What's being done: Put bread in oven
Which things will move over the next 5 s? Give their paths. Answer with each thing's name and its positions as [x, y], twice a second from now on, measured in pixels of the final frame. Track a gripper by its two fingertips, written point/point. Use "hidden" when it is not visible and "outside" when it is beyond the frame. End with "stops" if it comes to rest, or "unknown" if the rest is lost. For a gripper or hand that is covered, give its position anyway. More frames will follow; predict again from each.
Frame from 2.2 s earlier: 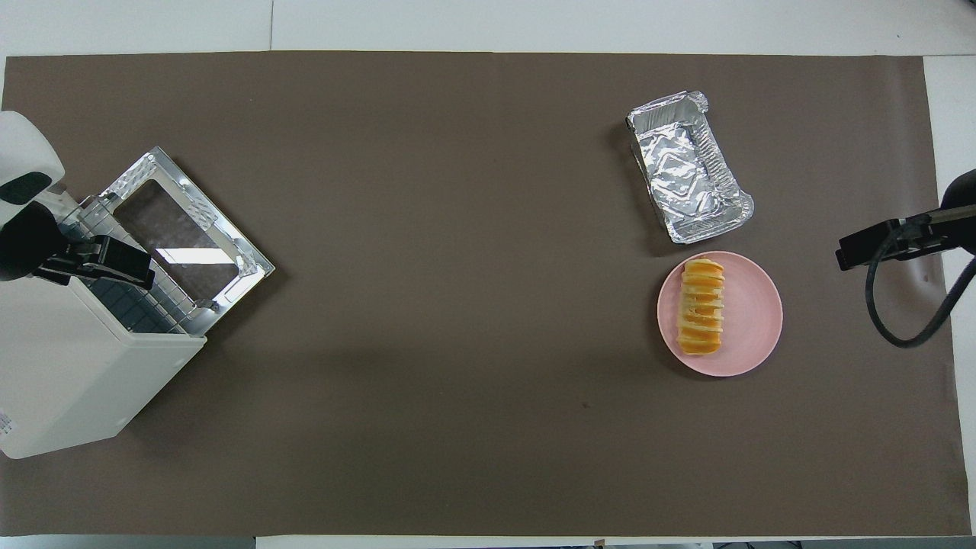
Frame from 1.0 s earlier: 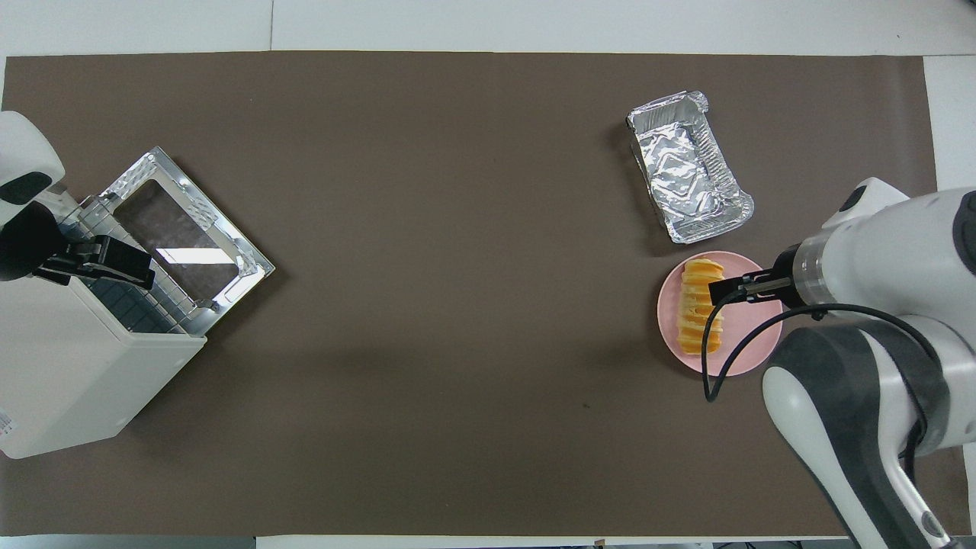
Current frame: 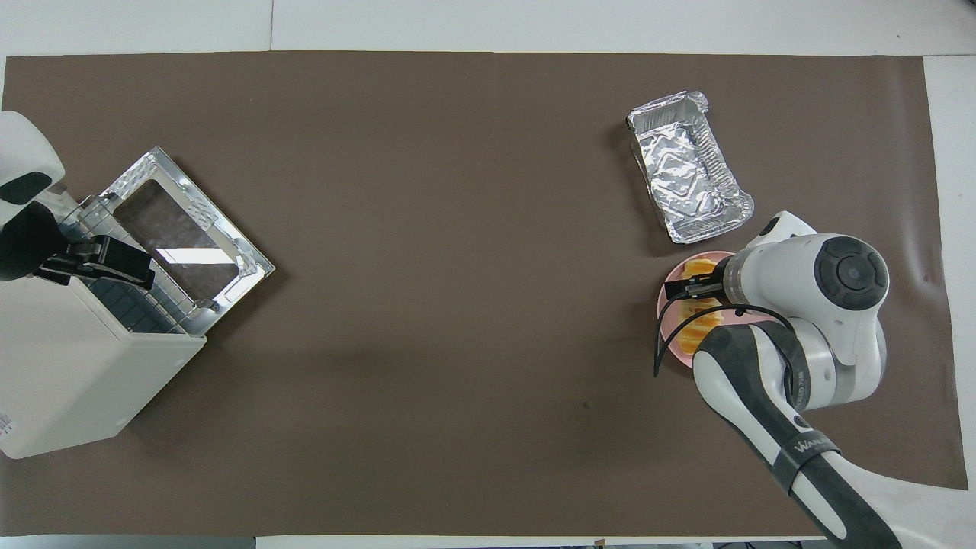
ridged yellow bread: [700, 307] [697, 307] [724, 261] [713, 204] [678, 172] [676, 171] [676, 171] [678, 170] [679, 172] [610, 194] [441, 230]
aluminium foil tray: [689, 166] [689, 166] [689, 166] [689, 166] [688, 167] [686, 168] [686, 168] [688, 167] [688, 169] [617, 190] [440, 228]
robot's right gripper: [727, 281]/[674, 288] [706, 284]/[687, 286] [731, 252]/[724, 253] [713, 171]/[707, 173] [676, 149]/[670, 152] [694, 149]/[665, 161] [757, 112]/[705, 136] [735, 129]/[699, 146] [712, 143]/[712, 143] [659, 153]/[658, 153] [482, 212]/[480, 212]

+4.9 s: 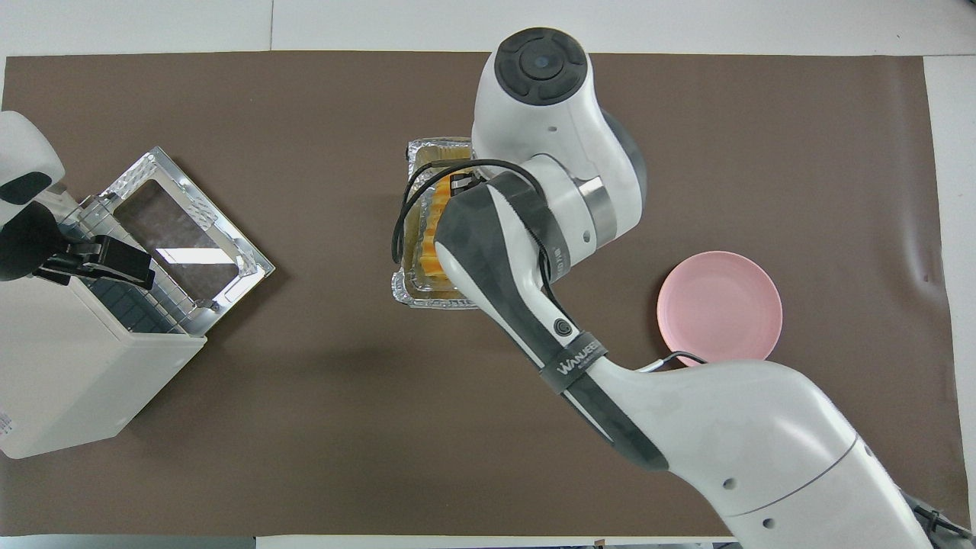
ridged yellow bread: [444, 224] [423, 276] [425, 278] [425, 278] [425, 278] [425, 278] [425, 278] [425, 278] [425, 278] [381, 266] [247, 227]
aluminium foil tray: [442, 223] [425, 276] [425, 279] [425, 279] [425, 279] [425, 279] [425, 279] [425, 279] [425, 280] [380, 268] [245, 230]
robot's left gripper: [144, 277]/[66, 274] [144, 277]/[66, 274] [144, 277]/[66, 274] [144, 277]/[66, 274] [191, 286]/[109, 276] [459, 250]/[391, 242] [481, 236]/[427, 230] [471, 260]/[441, 257] [463, 279]/[453, 279] [454, 275]/[453, 275] [280, 178]/[279, 178]
robot's right gripper: [490, 206]/[489, 206] [459, 255]/[458, 255] [498, 249]/[457, 248] [726, 146]/[656, 153] [940, 176]/[857, 185] outside/[897, 243] [948, 238]/[864, 247] stops

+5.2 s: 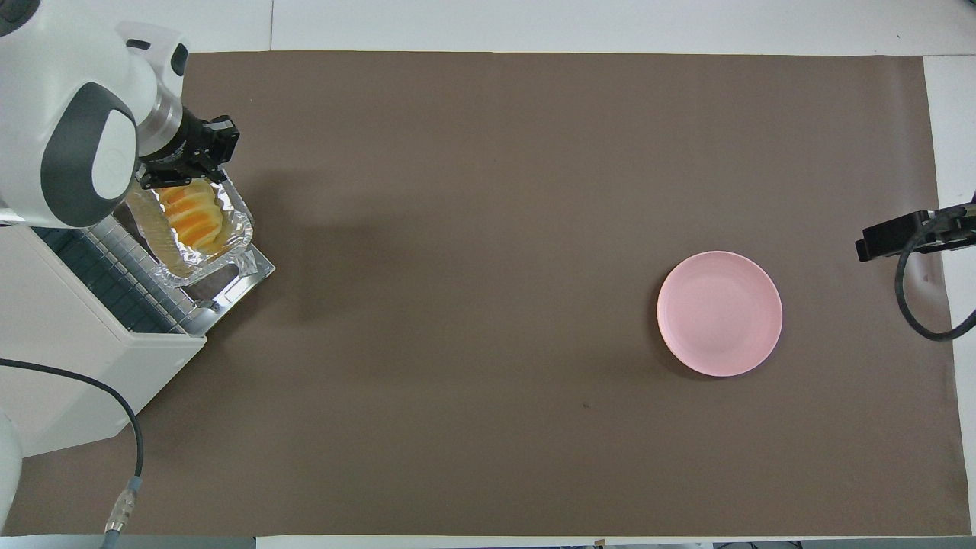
ridged yellow bread: [188, 209] [126, 249] [101, 273] stops
aluminium foil tray: [185, 214] [120, 251] [93, 264] stops
robot's left gripper: [210, 174]/[209, 175] [146, 219]/[145, 220] [118, 246]/[117, 246] [127, 228]/[104, 246] [107, 173]/[53, 217] [81, 209]/outside [33, 280]/outside [60, 273]/outside [80, 252]/outside [100, 233]/[18, 235] [108, 218]/[25, 223]

